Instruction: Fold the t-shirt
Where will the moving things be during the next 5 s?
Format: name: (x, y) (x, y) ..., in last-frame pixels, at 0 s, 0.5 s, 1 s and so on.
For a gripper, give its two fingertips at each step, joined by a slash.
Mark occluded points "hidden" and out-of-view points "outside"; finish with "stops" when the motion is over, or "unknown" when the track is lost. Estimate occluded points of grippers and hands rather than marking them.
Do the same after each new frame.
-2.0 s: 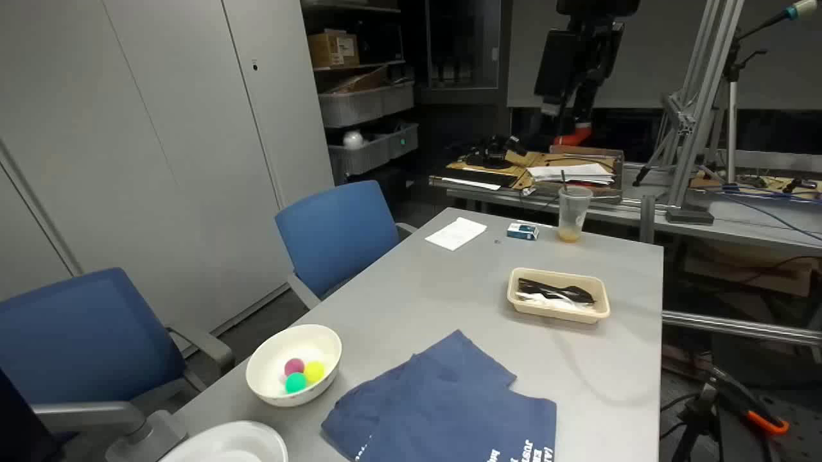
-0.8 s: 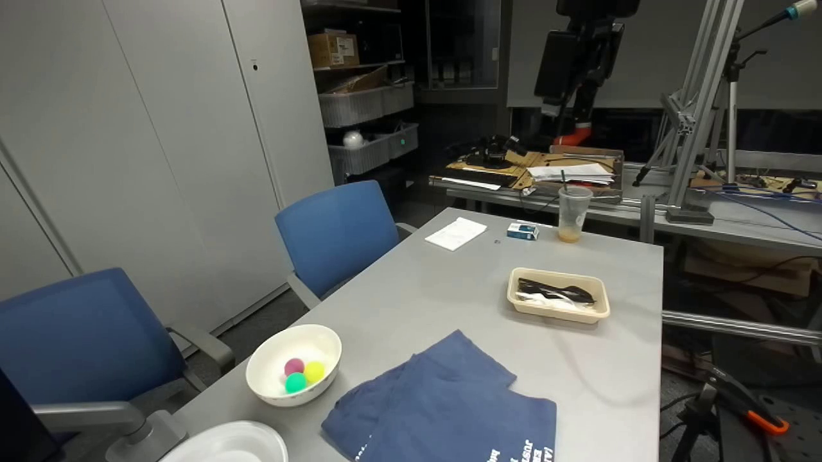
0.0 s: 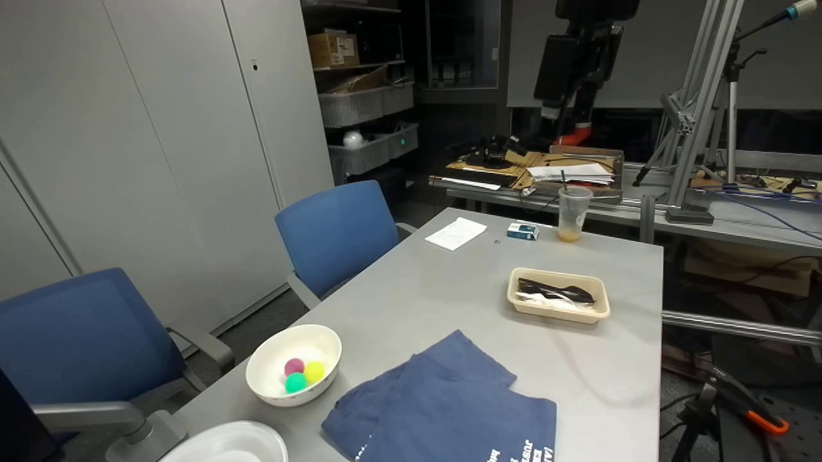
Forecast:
gripper: (579, 118)/(549, 136) (571, 169)/(543, 194) (559, 250)/(531, 284) (557, 311)/(530, 351) (563, 323)/(537, 364) (572, 359)/(541, 392) (561, 376)/(524, 398) (562, 383)/(525, 406) (570, 397)/(533, 421) (550, 401)/(523, 417) (540, 421)/(533, 424)

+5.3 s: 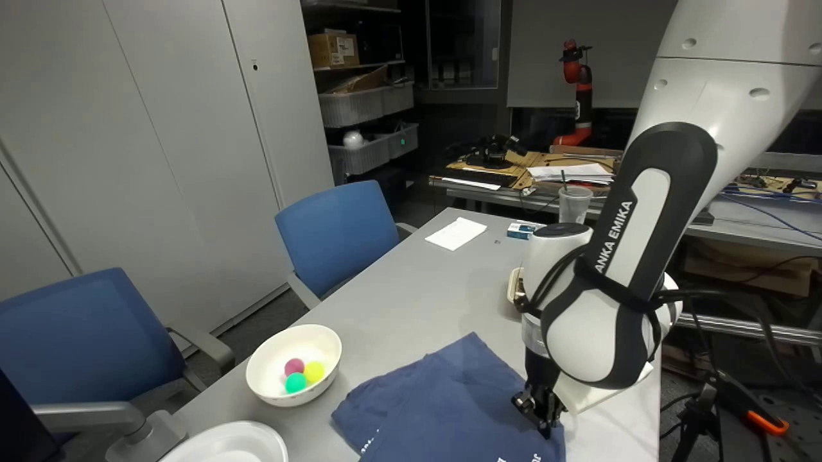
navy blue t-shirt: (453, 421) (487, 431) (487, 427) (468, 409) (445, 385) (439, 379) stops
gripper: (547, 432)/(545, 433) outside (573, 435)/(571, 436) (502, 361)/(499, 361) (463, 307)/(461, 306) (443, 327)/(441, 326) (448, 318)/(428, 318) (457, 323)/(415, 332) (486, 339)/(446, 361) (505, 362)/(467, 387) (516, 373)/(484, 402)

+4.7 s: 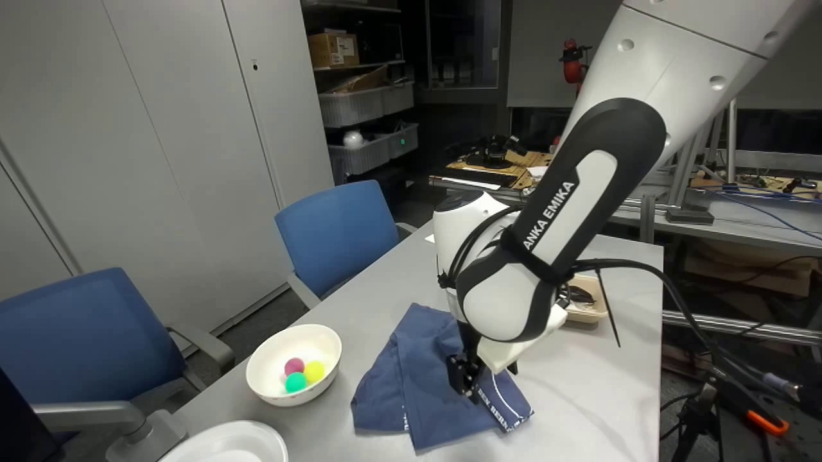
gripper: (511, 371)/(476, 398) (516, 373)/(487, 402) (512, 371)/(484, 402) (512, 370)/(482, 408) (510, 383)/(489, 416) (509, 372)/(490, 410) (511, 371)/(496, 406) (505, 389)/(502, 397) (503, 390)/(502, 393) (497, 370)/(496, 372) (484, 374)/(483, 377)

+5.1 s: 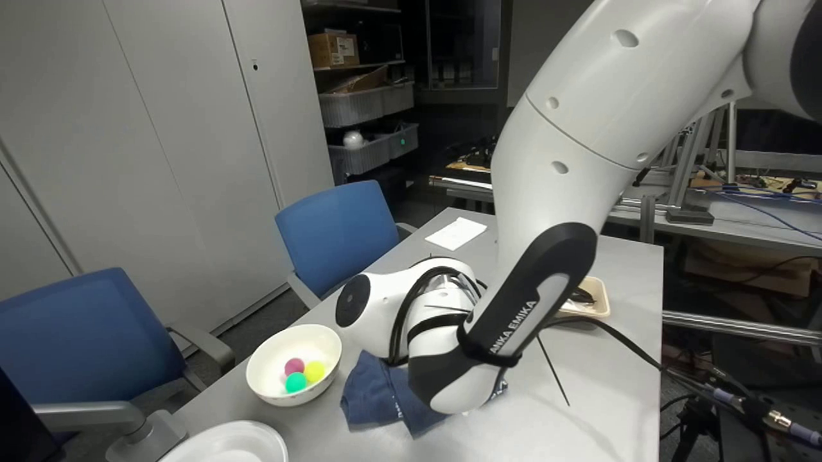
navy blue t-shirt: (423, 373) (398, 369) (401, 369) (446, 387) (458, 390) (450, 390) (441, 390) (433, 391) (426, 391) stops
gripper: (474, 378)/(473, 381) (452, 376)/(451, 378) (451, 379)/(450, 381) (520, 403)/(518, 405) (538, 389)/(537, 391) (476, 359)/(475, 360) (431, 365)/(429, 367) (402, 398)/(401, 400) (410, 399)/(393, 424) (444, 356)/(413, 400) (506, 313)/(476, 356)

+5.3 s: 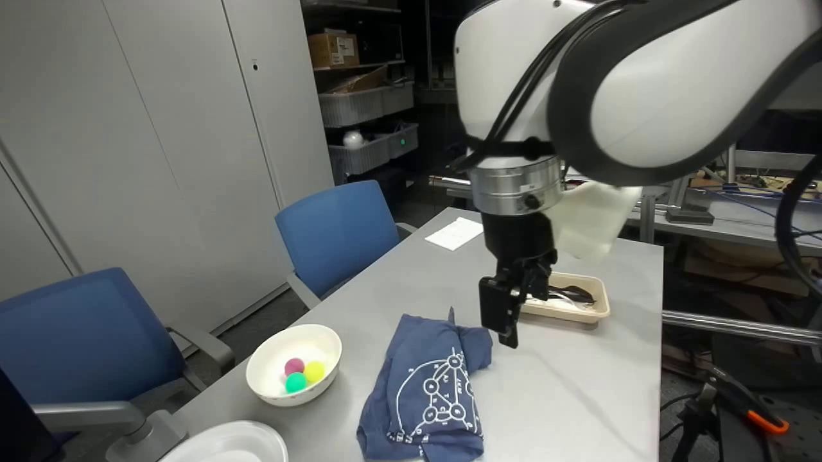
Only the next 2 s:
gripper: (539, 297)/(510, 339) (575, 281)/(550, 324) (577, 282)/(552, 326) (545, 276)/(516, 316) (546, 278)/(516, 318)

